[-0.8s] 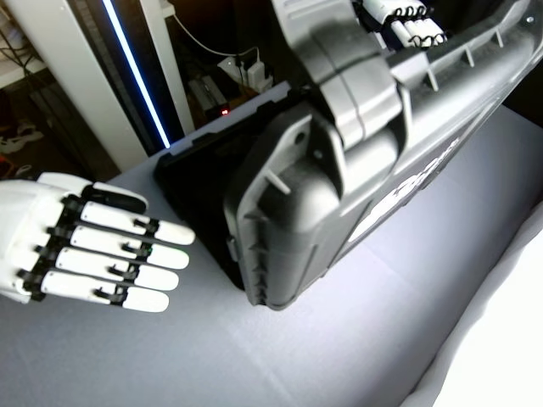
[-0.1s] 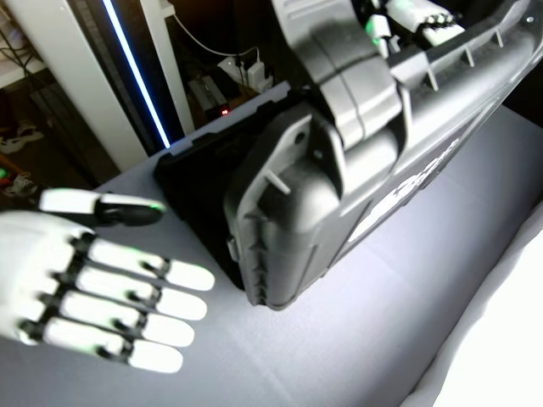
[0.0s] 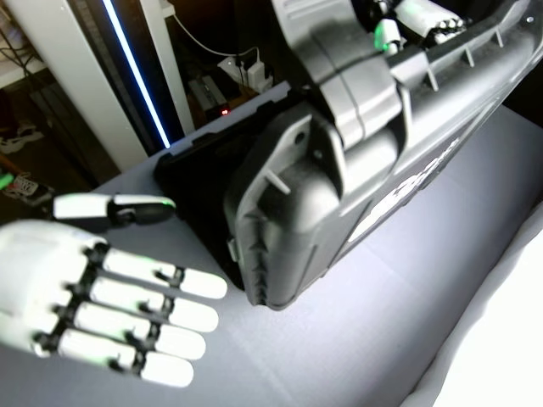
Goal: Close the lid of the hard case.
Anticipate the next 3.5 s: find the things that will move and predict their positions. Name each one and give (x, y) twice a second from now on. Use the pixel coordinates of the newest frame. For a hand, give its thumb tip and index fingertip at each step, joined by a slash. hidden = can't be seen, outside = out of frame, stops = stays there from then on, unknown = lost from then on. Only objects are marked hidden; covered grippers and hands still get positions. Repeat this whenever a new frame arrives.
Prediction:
black hard case: (348, 150) (348, 150) (336, 142) (308, 138) (274, 143) (272, 154) (276, 167) (279, 180)
left robot hand: (174, 208)/(226, 288) (240, 227)/(308, 321) (227, 209)/(308, 287) (209, 194)/(297, 252) (188, 188)/(271, 229) (175, 184)/(250, 228) (163, 174)/(228, 226) (151, 165)/(206, 225)
right robot hand: (397, 72)/(456, 76) (440, 90)/(500, 137) (433, 79)/(486, 132) (410, 66)/(461, 126) (377, 55)/(426, 121) (369, 56)/(416, 111) (366, 60)/(419, 91) (364, 64)/(423, 70)

